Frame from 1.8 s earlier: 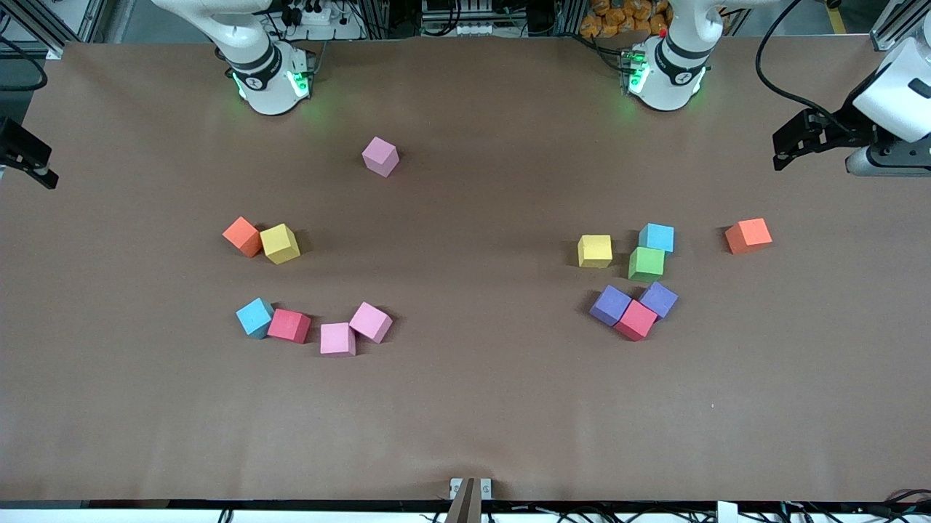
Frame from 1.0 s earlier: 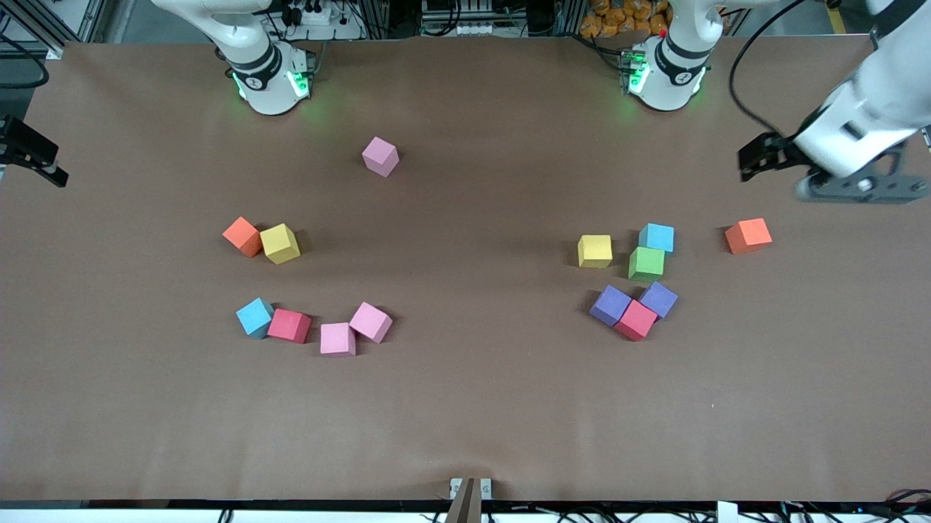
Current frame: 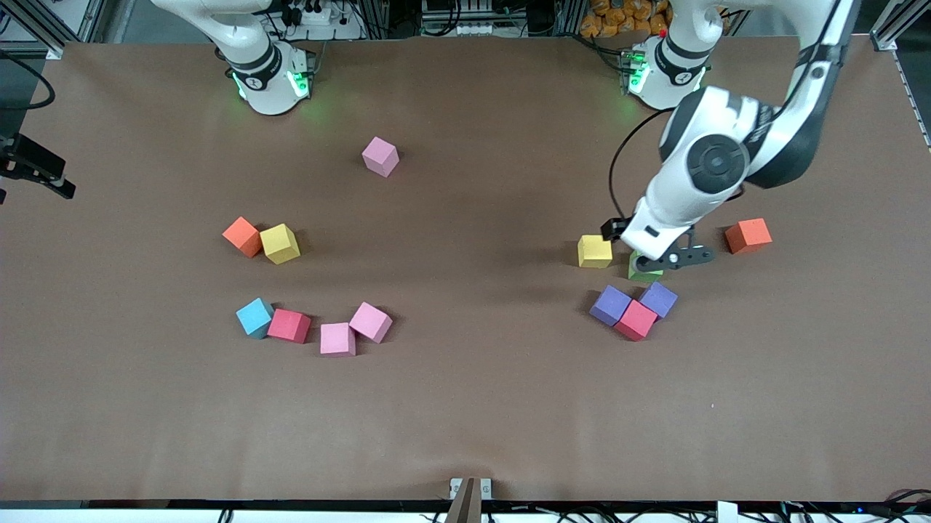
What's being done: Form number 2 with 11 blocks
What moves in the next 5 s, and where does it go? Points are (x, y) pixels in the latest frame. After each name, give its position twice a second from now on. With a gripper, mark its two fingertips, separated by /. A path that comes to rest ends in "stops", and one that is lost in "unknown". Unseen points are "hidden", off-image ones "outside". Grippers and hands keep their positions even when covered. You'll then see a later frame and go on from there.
yellow cube: (595, 251) (595, 251) (595, 251) (595, 251) hidden hidden hidden hidden hidden (471, 144) (471, 144)
robot's left gripper: (612, 240)/(656, 233) (584, 251)/(622, 242) (580, 252)/(617, 244) (578, 254)/(615, 247) (578, 251)/(603, 247) (510, 204)/(534, 202) (472, 155)/(493, 152) (463, 145)/(483, 142) (454, 146)/(486, 141) (473, 163)/(510, 153) (552, 228)/(590, 211)
robot's right gripper: (7, 199)/(71, 194) (11, 201)/(75, 195) (35, 216)/(95, 210) (77, 245)/(135, 236) (149, 296)/(200, 285) (181, 299)/(229, 287) (204, 296)/(248, 282) (218, 265)/(258, 247) (238, 259)/(276, 239) (256, 251)/(290, 230) (254, 246)/(288, 225)

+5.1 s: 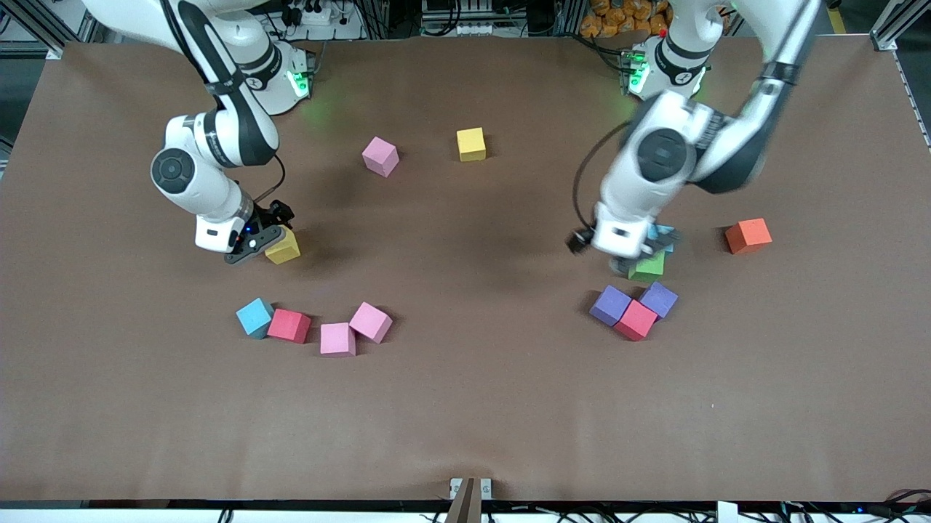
yellow cube: (279, 244) (279, 244) (281, 245) (313, 234) (372, 202) (408, 179) (421, 167) (433, 155) (439, 151) stops
purple cube: (611, 305) (611, 305) (611, 305) (611, 305) (611, 305) (610, 306) (608, 308) (607, 309) (604, 292) (602, 273) (604, 272)
robot's left gripper: (584, 253)/(620, 232) (611, 304)/(643, 278) (601, 324)/(630, 297) (606, 324)/(634, 297) (602, 322)/(627, 294) (599, 321)/(624, 293) (600, 320)/(616, 302) (603, 324)/(617, 306) (590, 304)/(602, 283) (598, 285)/(610, 265) (600, 285)/(612, 264)
robot's right gripper: (254, 246)/(287, 227) (257, 252)/(289, 233) (266, 248)/(286, 237) (297, 238)/(314, 223) (364, 210)/(376, 192) (405, 179)/(412, 160) (430, 163)/(433, 145) (431, 159)/(432, 141) (439, 156)/(440, 138) stops

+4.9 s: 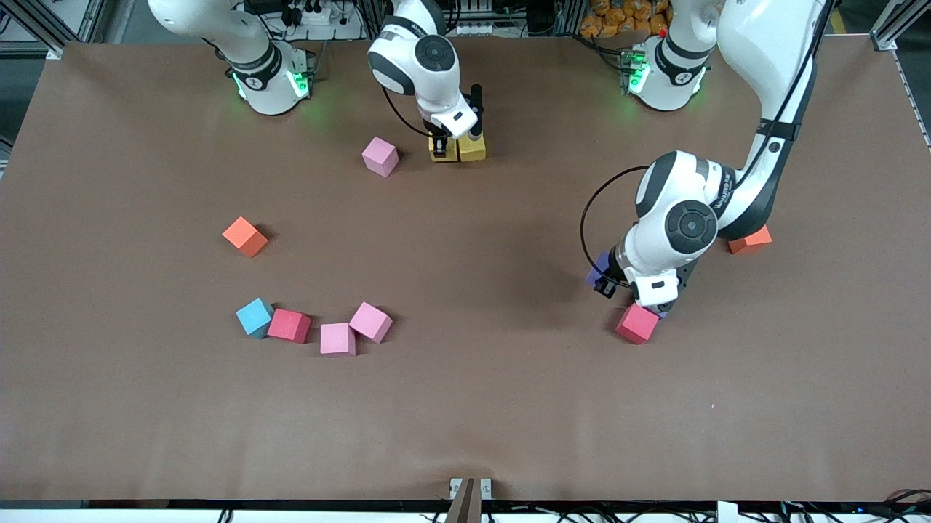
purple cube: (604, 272) (606, 272) (605, 270) (606, 269) (603, 262) (593, 255) (570, 230) (546, 204) (521, 175) (516, 165) (508, 157)
robot's left gripper: (600, 285)/(612, 264) (602, 286)/(612, 264) (601, 284)/(610, 262) (603, 283)/(610, 260) (603, 277)/(608, 254) (595, 272)/(597, 248) (581, 251)/(583, 227) (544, 216)/(546, 193) (519, 186)/(520, 164) (516, 174)/(515, 154) (504, 162)/(503, 142)
robot's right gripper: (440, 154)/(441, 136) (440, 154)/(441, 136) (440, 154)/(441, 136) (442, 151)/(443, 133) (442, 151)/(443, 133) (441, 153)/(443, 131) (443, 154)/(446, 127) (423, 144)/(430, 109) (350, 188)/(370, 152) (264, 252)/(294, 217) (232, 286)/(268, 255)

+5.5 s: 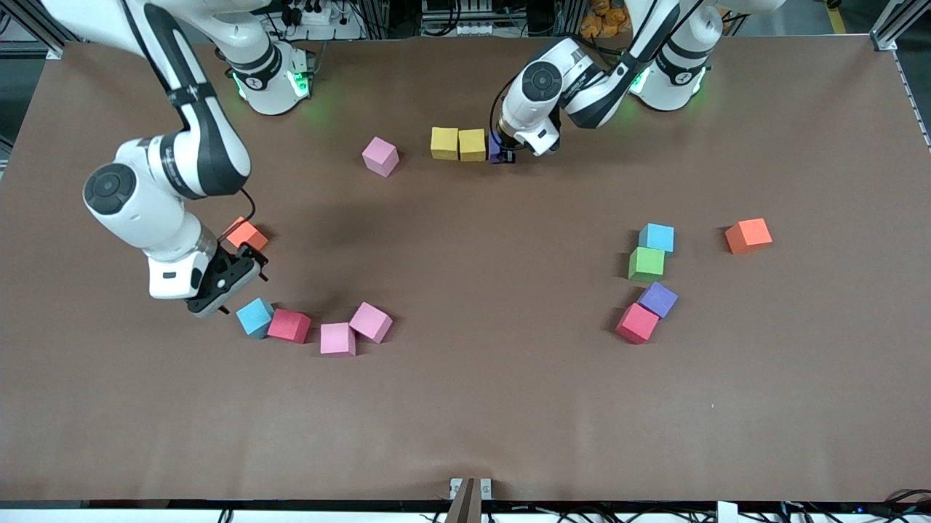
robot's left gripper: (500, 157)/(500, 137) (496, 152)/(496, 132) (496, 153)/(497, 133) (497, 154)/(497, 134) (497, 155)/(497, 135) (497, 158)/(497, 138) (496, 160)/(495, 140) (495, 161)/(495, 134) (491, 166)/(491, 133) (498, 158)/(500, 123) (556, 201)/(569, 164)
robot's right gripper: (226, 309)/(261, 280) (225, 324)/(259, 297) (230, 329)/(264, 304) (233, 331)/(265, 305) (236, 332)/(268, 306) (241, 331)/(267, 309) (244, 330)/(265, 312) (244, 330)/(265, 312) (245, 329)/(265, 313) (248, 329)/(266, 314) (230, 304)/(248, 288)

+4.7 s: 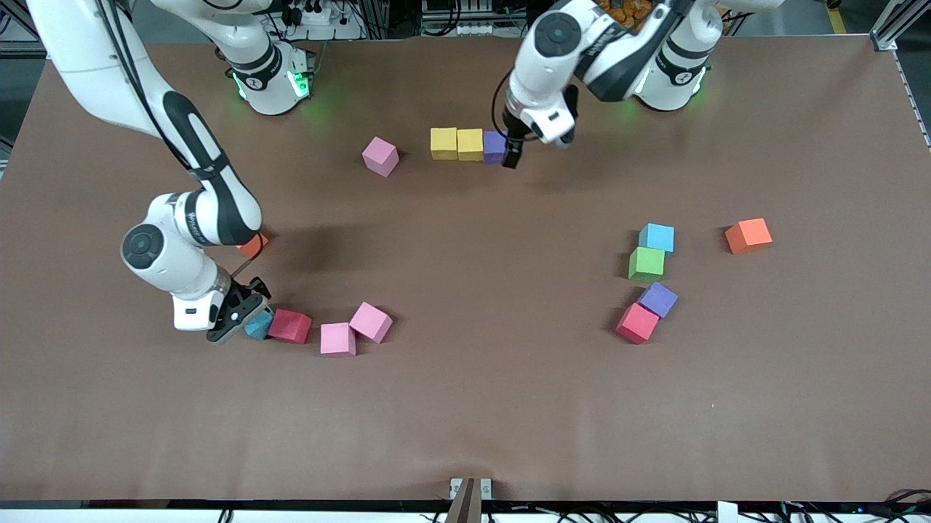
light blue cube: (256, 320) (267, 295) (328, 268) (414, 231) (467, 202) (490, 190) (495, 182) (495, 179) stops
robot's left gripper: (507, 166)/(512, 130) (573, 211)/(592, 176) (615, 235)/(650, 212) (630, 270)/(670, 256) (631, 287)/(674, 282) (620, 295)/(664, 295) (624, 302)/(666, 311) (623, 309)/(663, 322) (623, 310)/(662, 327) stops
robot's right gripper: (246, 325)/(263, 310) (236, 296)/(254, 280) (312, 272)/(333, 261) (403, 227)/(426, 221) (462, 200)/(484, 198) (480, 186)/(501, 186) (484, 179)/(504, 179) (484, 178)/(504, 178) stops

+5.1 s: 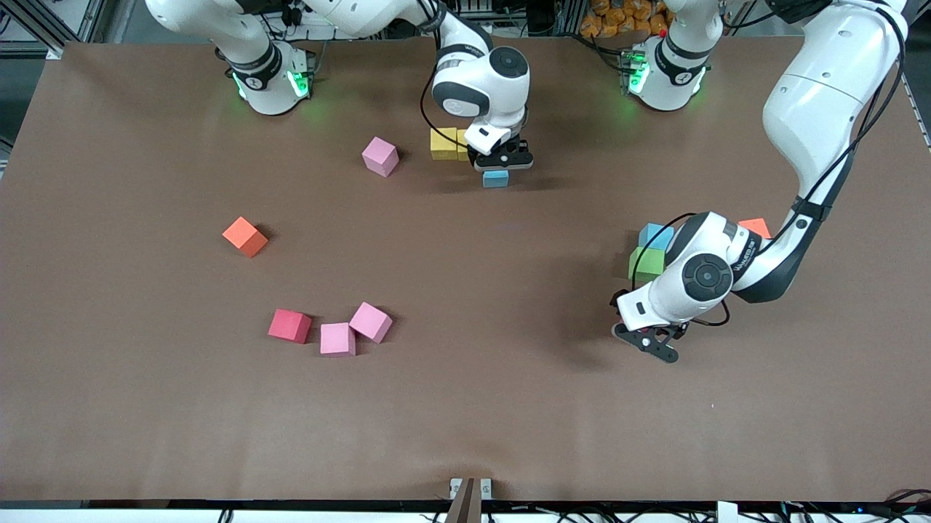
robot's left gripper: (621, 313)/(658, 331) (624, 316)/(661, 334) (628, 319)/(654, 332) (632, 324)/(656, 336) (633, 320)/(658, 332) (633, 311)/(659, 322) (618, 294)/(645, 299) (601, 277)/(628, 275) (583, 257)/(609, 252) (552, 241)/(576, 235) (517, 225)/(541, 220)
robot's right gripper: (485, 172)/(504, 170) (486, 171)/(506, 170) (486, 170)/(506, 169) (487, 168)/(507, 167) (486, 168)/(506, 167) (483, 168)/(509, 167) (483, 169)/(510, 167) (479, 160)/(512, 158) (447, 164)/(484, 164) (382, 216)/(422, 213) (289, 271)/(331, 265)

